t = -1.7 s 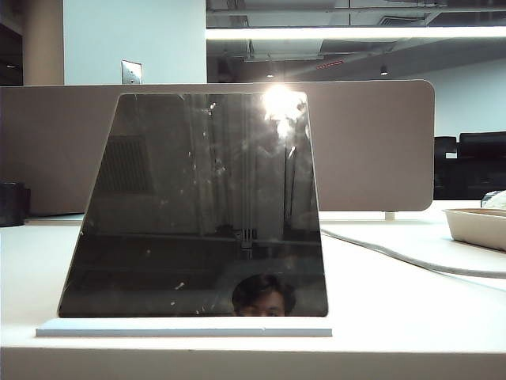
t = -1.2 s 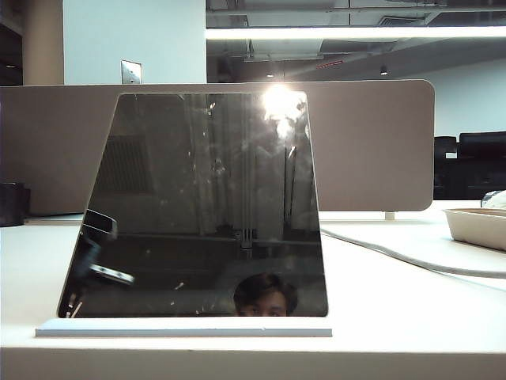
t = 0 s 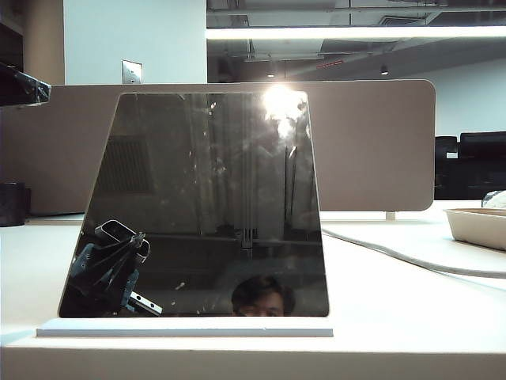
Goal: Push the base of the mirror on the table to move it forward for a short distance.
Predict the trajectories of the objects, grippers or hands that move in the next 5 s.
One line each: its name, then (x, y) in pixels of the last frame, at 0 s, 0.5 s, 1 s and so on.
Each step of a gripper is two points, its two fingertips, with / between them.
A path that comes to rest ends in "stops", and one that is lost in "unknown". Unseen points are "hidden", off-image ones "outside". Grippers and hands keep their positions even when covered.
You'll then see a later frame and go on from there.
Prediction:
tabletop mirror with white base: (197, 220) (197, 220) (197, 220) (197, 220) (197, 220) (197, 220) (200, 219) (211, 213) (217, 210) (216, 209) (217, 205)
robot's right gripper: outside outside (369, 90)/(369, 90) (213, 179)/(213, 179) (155, 276)/(155, 276) (196, 319)/(196, 319) (239, 333)/(239, 333) (230, 310)/(230, 310) (236, 312)/(236, 312) (231, 296)/(231, 296) (232, 297)/(232, 297)

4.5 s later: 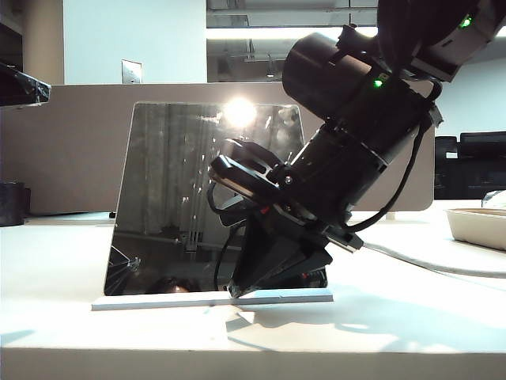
tabletop mirror with white base: (216, 209) (217, 204) (221, 198) (221, 194) stops
robot's left gripper: (51, 92)/(51, 92) (51, 92)/(51, 92) (51, 92)/(51, 92) (51, 92)/(51, 92) (51, 92)/(51, 92) (51, 92)/(51, 92) (42, 97)/(42, 97) outside outside outside outside
robot's right gripper: (231, 296)/(231, 296) (231, 297)/(231, 297) (218, 275)/(218, 275) (227, 258)/(227, 258) (241, 251)/(241, 251) (234, 245)/(234, 245) (234, 172)/(234, 172) (243, 2)/(243, 2) outside outside outside

